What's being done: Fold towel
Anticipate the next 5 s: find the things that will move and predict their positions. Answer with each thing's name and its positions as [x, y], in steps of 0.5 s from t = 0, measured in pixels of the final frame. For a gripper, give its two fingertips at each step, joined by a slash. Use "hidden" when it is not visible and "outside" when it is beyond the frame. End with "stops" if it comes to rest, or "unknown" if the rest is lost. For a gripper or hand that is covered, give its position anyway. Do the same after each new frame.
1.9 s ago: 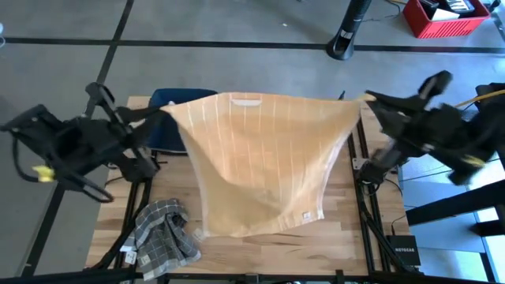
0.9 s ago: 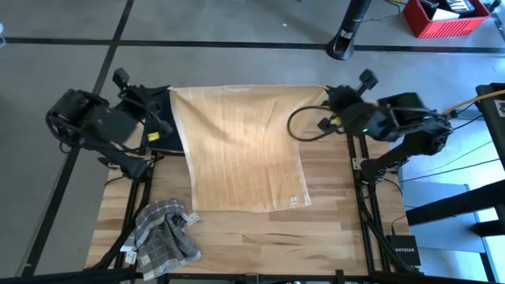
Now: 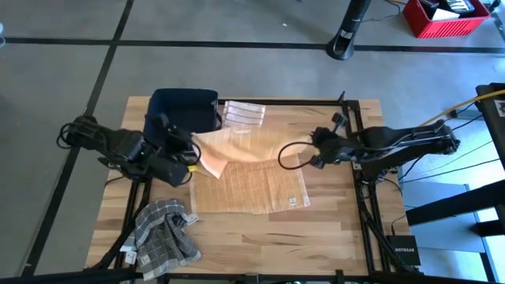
orange checked towel: [251, 170] [252, 173] [252, 175] [254, 183] [262, 207] [264, 212] [264, 195] [265, 177] stops
robot's left gripper: [193, 132]/[193, 133] [205, 170]/[205, 170] [204, 191]/[204, 191] [208, 205]/[208, 205] [206, 223]/[206, 223] [215, 199]/[215, 200] [209, 123]/[209, 123] [204, 89]/[204, 89] [208, 96]/[208, 96] stops
robot's right gripper: [311, 134]/[312, 133] [300, 158]/[300, 158] [296, 178]/[297, 178] [299, 190]/[299, 190] [315, 225]/[315, 225] [306, 202]/[306, 202] [322, 135]/[322, 135] [332, 115]/[332, 114] [335, 109]/[335, 109] [332, 108]/[332, 108] [329, 95]/[329, 95]

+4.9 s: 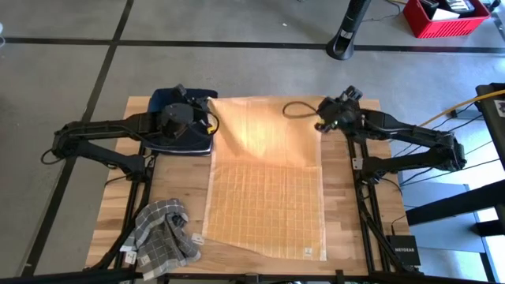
orange checked towel: [266, 177] [266, 188] [265, 198] [266, 203] stops
robot's left gripper: [208, 97]/[208, 97] [220, 125]/[220, 125] [207, 164]/[207, 164] [208, 187]/[208, 187] [204, 186]/[205, 192] [214, 215]/[213, 224] [217, 218]/[218, 226] [219, 223]/[219, 233] [197, 226]/[197, 236] [206, 233]/[205, 242] [217, 236]/[216, 243]
robot's right gripper: [328, 99]/[328, 99] [323, 125]/[323, 124] [324, 176]/[324, 176] [322, 199]/[322, 198] [324, 205]/[326, 199] [301, 223]/[302, 214] [289, 226]/[290, 216] [288, 217]/[290, 207] stops

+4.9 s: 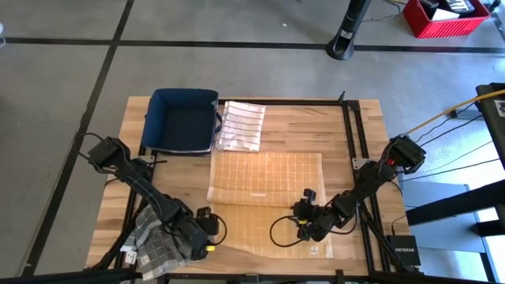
orange checked towel: [267, 204] [266, 206] [265, 208] [263, 209] [261, 210] stops
robot's left gripper: [216, 236]/[215, 245] [213, 253]/[213, 255] [202, 243]/[202, 249] [220, 235]/[220, 242] [223, 211]/[224, 217] [214, 225]/[214, 232] [204, 200]/[206, 207] [199, 199]/[201, 205] [198, 198]/[201, 202] [198, 197]/[200, 201] [201, 200]/[204, 204]
robot's right gripper: [288, 218]/[290, 209] [288, 218]/[290, 209] [289, 218]/[290, 209] [289, 218]/[290, 209] [288, 219]/[290, 209] [289, 220]/[291, 211] [299, 208]/[300, 199] [312, 199]/[315, 192] [310, 200]/[314, 194] stops

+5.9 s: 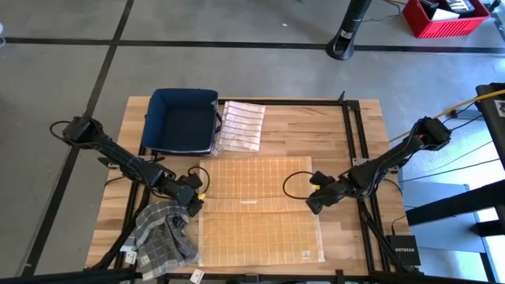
orange checked towel: [258, 211] [258, 211] [259, 211] [259, 213] [260, 216] [260, 219] [260, 219] [261, 221] stops
robot's left gripper: [202, 201]/[203, 203] [203, 200]/[204, 202] [210, 204]/[210, 204] [209, 197]/[209, 197] [204, 210]/[204, 210] [201, 226]/[201, 226] [201, 243]/[201, 243] [202, 252]/[202, 253] [202, 256]/[202, 256] [194, 260]/[192, 268] [214, 224]/[214, 232]
robot's right gripper: [306, 202]/[310, 197] [308, 199]/[309, 198] [311, 193]/[311, 192] [317, 186]/[317, 186] [325, 201]/[325, 201] [326, 223]/[326, 223] [325, 241]/[325, 240] [328, 248]/[328, 248] [331, 255]/[331, 254] [333, 259]/[333, 252] [305, 234]/[306, 225]

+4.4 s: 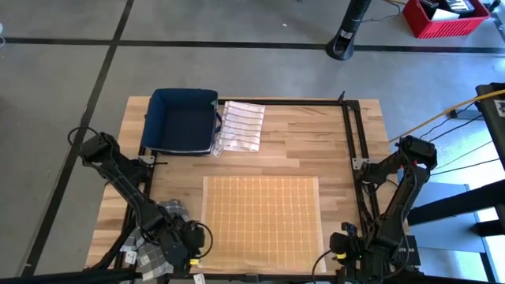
robot's left gripper: [199, 256]/[199, 262] [213, 233]/[213, 241] [211, 208]/[212, 216] [212, 210]/[213, 218] [211, 207]/[211, 218] [210, 208]/[210, 220] [211, 208]/[210, 219] [208, 206]/[207, 217] [206, 208]/[205, 218] stops
robot's right gripper: [333, 259]/[333, 253] [312, 243]/[312, 235] [306, 216]/[306, 208] [323, 211]/[322, 204] [310, 223]/[311, 207] stops

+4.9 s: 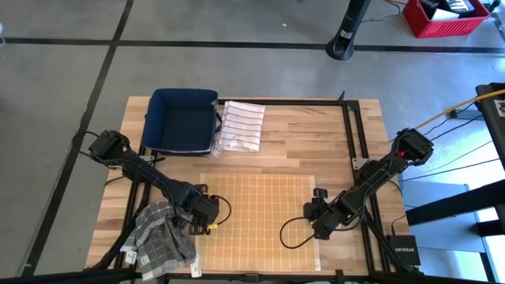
orange checked towel: [258, 222] [258, 222] [259, 220] [260, 216] [260, 206] [261, 190] [263, 194] [262, 181] [259, 190] [256, 207] [255, 210]
robot's left gripper: [207, 209]/[206, 220] [203, 208]/[202, 219] [202, 212]/[202, 215] [205, 207]/[205, 207] [201, 189]/[201, 190] [200, 177]/[200, 178] [198, 184]/[198, 184] [205, 169]/[205, 169] [204, 220]/[203, 220] [196, 232]/[195, 239] [239, 197]/[240, 204]
robot's right gripper: [309, 222]/[309, 210] [310, 222]/[310, 210] [313, 218]/[313, 214] [314, 211]/[314, 211] [318, 195]/[318, 195] [321, 183]/[321, 183] [322, 193]/[322, 193] [320, 172]/[320, 172] [319, 218]/[319, 216] [330, 230]/[330, 220] [320, 211]/[323, 202]

